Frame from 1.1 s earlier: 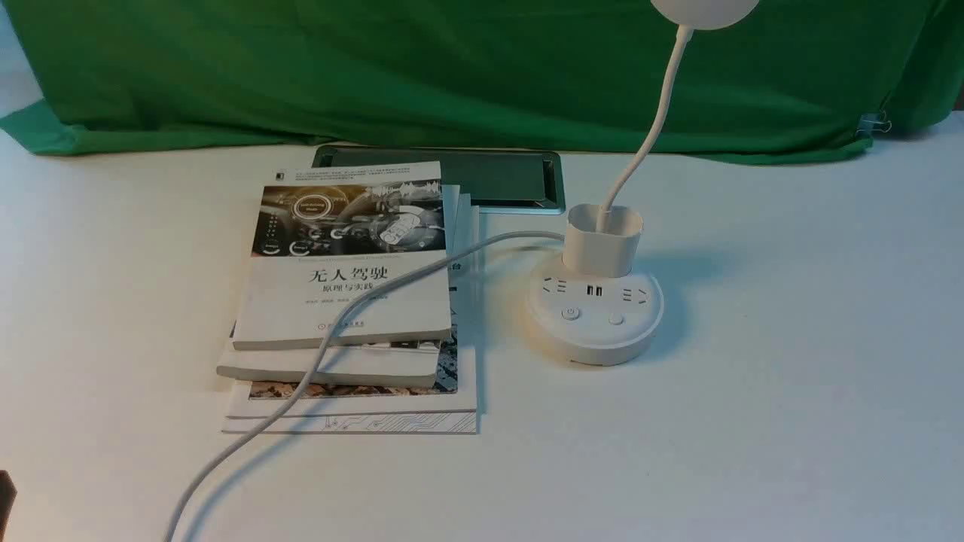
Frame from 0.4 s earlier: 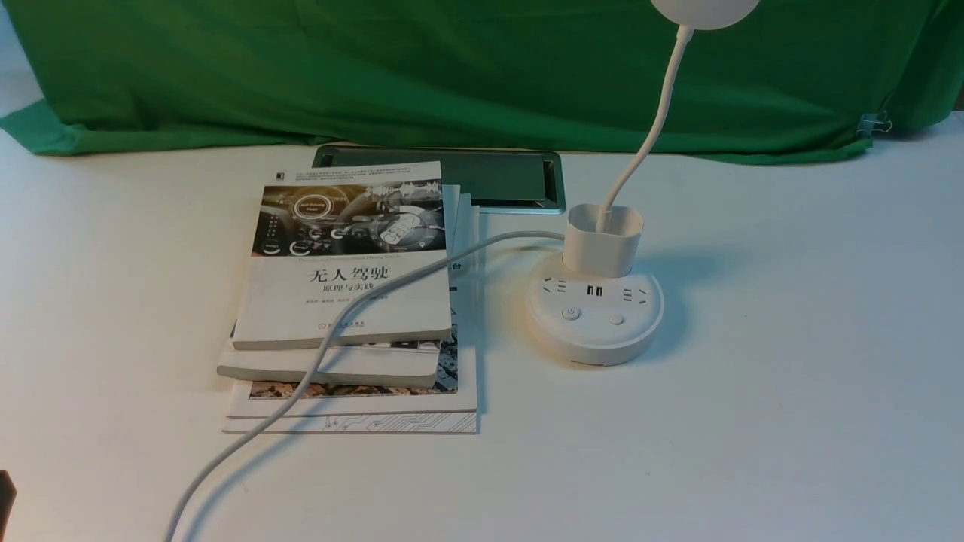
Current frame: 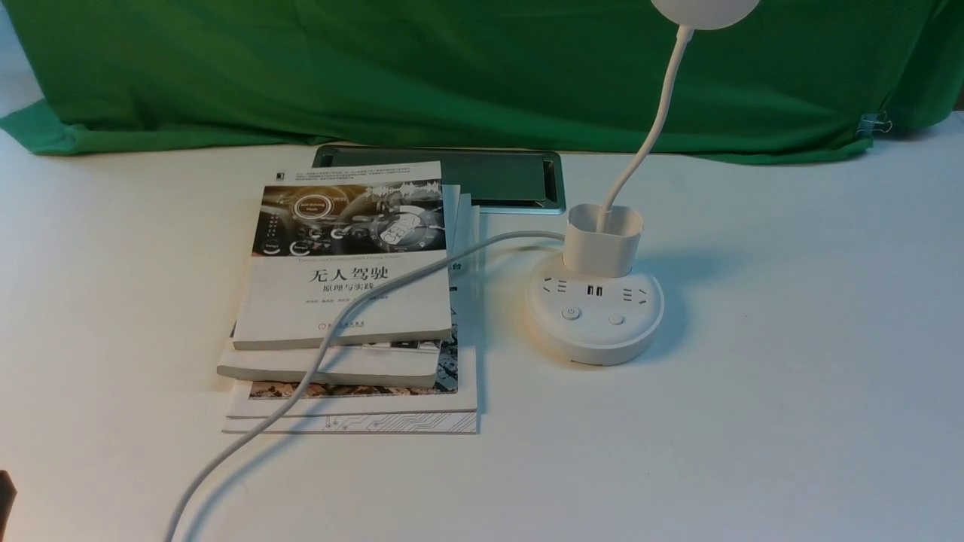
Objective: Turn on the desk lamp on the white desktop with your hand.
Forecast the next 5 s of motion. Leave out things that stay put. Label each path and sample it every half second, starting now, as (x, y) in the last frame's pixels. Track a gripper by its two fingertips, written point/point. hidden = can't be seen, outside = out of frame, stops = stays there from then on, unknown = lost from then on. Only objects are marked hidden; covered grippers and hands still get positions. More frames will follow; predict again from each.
robot's right gripper: outside outside outside outside outside (742, 262)/(744, 260) (630, 305)/(632, 303) (621, 302)/(623, 300) (615, 307)/(617, 305) (616, 312)/(618, 310) (623, 292)/(626, 290)

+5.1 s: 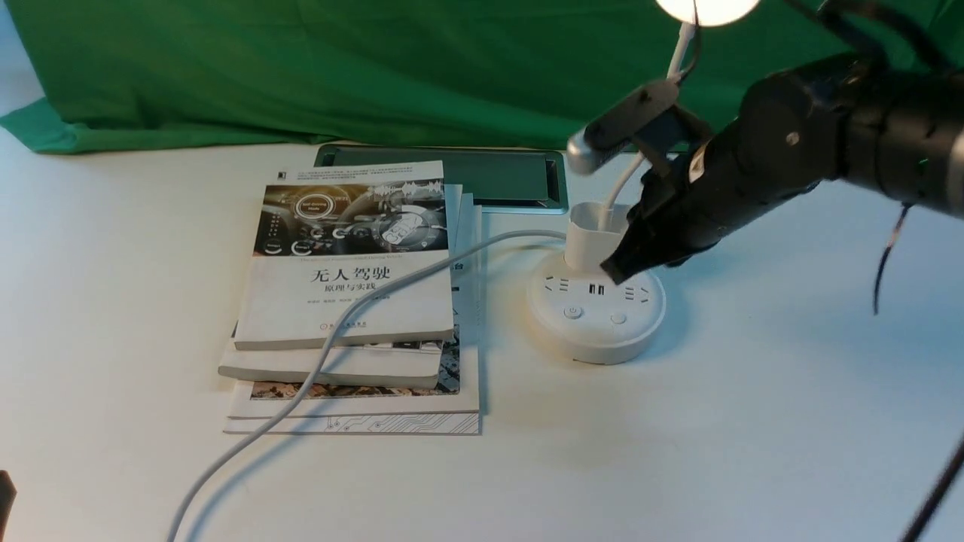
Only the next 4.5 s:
robot's right gripper: (636, 241)/(640, 238) (784, 195)/(793, 190) outside outside outside outside stops

